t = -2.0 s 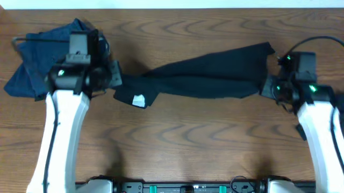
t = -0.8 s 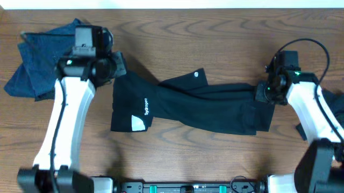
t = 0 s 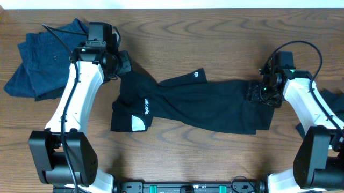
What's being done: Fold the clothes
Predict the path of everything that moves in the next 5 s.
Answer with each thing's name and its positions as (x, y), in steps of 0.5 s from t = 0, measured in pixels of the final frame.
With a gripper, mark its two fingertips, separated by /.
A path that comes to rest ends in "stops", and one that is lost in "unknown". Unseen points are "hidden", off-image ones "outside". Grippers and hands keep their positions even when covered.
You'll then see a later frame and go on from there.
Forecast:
robot's right gripper: (247, 97)/(262, 101) (242, 94)/(254, 96) (243, 100)/(248, 101) (242, 103)/(247, 104) (245, 99)/(252, 101) (246, 99)/(253, 101) (248, 99)/(252, 100) (247, 97)/(252, 99) (247, 99)/(251, 100) (249, 102)/(249, 102) (255, 90)/(255, 90)

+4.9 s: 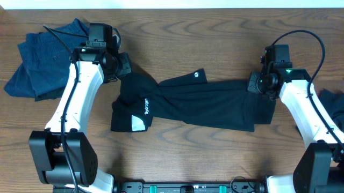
black t-shirt: (191, 102) (191, 104) (191, 104) (191, 104) (189, 92) (234, 97) (251, 100) stops
robot's left gripper: (124, 70)/(124, 69) (124, 70)/(124, 70) (124, 70)/(124, 70) (124, 70)/(124, 70) (114, 57)/(114, 57) (71, 55)/(72, 54) (109, 63)/(110, 63) (168, 80)/(183, 78) (201, 99)/(215, 100) (210, 104)/(224, 106) (209, 102)/(222, 104)
robot's right gripper: (255, 87)/(255, 87) (257, 94)/(257, 94) (260, 90)/(260, 90) (254, 94)/(254, 94) (291, 63)/(291, 63) (339, 56)/(339, 56) (332, 61)/(332, 61) stops

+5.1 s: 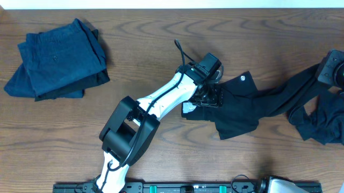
black t-shirt: (250, 101) (250, 101) (250, 101) (251, 101) (249, 101) (248, 101) (248, 101) (252, 96) (239, 80) (216, 102) (211, 97)
robot's left gripper: (208, 102)/(222, 104) (208, 103)/(222, 104) (215, 104)/(227, 106) (216, 110)/(227, 111) (210, 107)/(222, 108) (204, 106)/(214, 107) (210, 105)/(210, 106) (203, 80)/(203, 81) (133, 51)/(133, 51) (99, 75)/(100, 75) (123, 37)/(123, 37)
robot's right gripper: (330, 61)/(330, 61) (330, 62)/(330, 62) (330, 62)/(330, 62) (330, 62)/(330, 62) (330, 62)/(330, 62) (330, 62)/(330, 62) (330, 62)/(330, 62) (330, 62)/(330, 62) (334, 63)/(334, 63) outside (337, 46)/(337, 46)

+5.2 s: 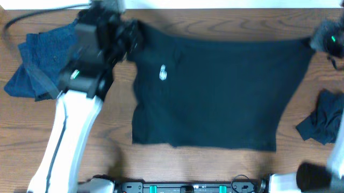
black t-shirt: (213, 89) (204, 64) (196, 38) (198, 64) (198, 79) (199, 82) (200, 82) (199, 82) stops
robot's left gripper: (135, 17)/(136, 17) outside (124, 46)/(124, 46) (135, 111)/(136, 111) (131, 127)/(131, 127) (127, 123)/(127, 123) (130, 102)/(130, 102) (133, 95)/(133, 95) (135, 92)/(135, 92) (133, 89)/(133, 89) (131, 91)/(132, 91)
robot's right gripper: (322, 31)/(322, 31) outside (311, 35)/(311, 35) (291, 91)/(291, 91) (299, 109)/(299, 109) (301, 119)/(301, 119) (298, 100)/(298, 100) (295, 94)/(295, 94) (290, 92)/(290, 92) (285, 87)/(285, 87) (278, 88)/(278, 88)

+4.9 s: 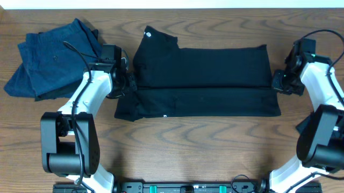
black t-shirt: (197, 80) (197, 80) (197, 80) (197, 80) (197, 82) (197, 90) (197, 96) stops
robot's left gripper: (131, 90)/(132, 90) (126, 91)/(135, 88) (124, 82)/(136, 78) (138, 99)/(146, 97) (134, 111)/(143, 109) (132, 123)/(141, 121) (121, 68)/(143, 66) (126, 45)/(144, 43) (136, 61)/(151, 60) (148, 61)/(149, 61) (146, 61)/(147, 61)
robot's right gripper: (279, 89)/(279, 89) (270, 79)/(279, 82) (272, 89)/(274, 90) (268, 104)/(269, 104) (269, 116)/(269, 116) (274, 128)/(274, 128) (271, 92)/(289, 99) (269, 92)/(286, 98) (269, 91)/(285, 97) (271, 89)/(284, 94) (266, 72)/(279, 76)

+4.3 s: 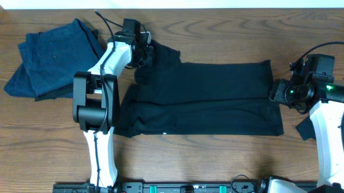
black t-shirt: (197, 96) (197, 96) (197, 96) (197, 96) (197, 96) (197, 96) (198, 97) (198, 98) (199, 104) (198, 108) (196, 112)
robot's left gripper: (146, 62)/(154, 62) (147, 61)/(148, 61) (146, 62)/(147, 62) (146, 63)/(146, 63) (146, 63)/(146, 63) (146, 63)/(146, 63) (145, 61)/(146, 61) (143, 62)/(143, 62) (139, 77)/(139, 77) (135, 88)/(135, 88) (132, 99)/(133, 99)
robot's right gripper: (270, 91)/(285, 96) (271, 82)/(283, 86) (268, 61)/(281, 64) (264, 61)/(275, 65) (258, 61)/(267, 63) (264, 63)/(264, 63) (279, 63)/(279, 63) (280, 71)/(280, 71) (284, 85)/(284, 85) (290, 101)/(290, 101) (295, 102)/(295, 102)

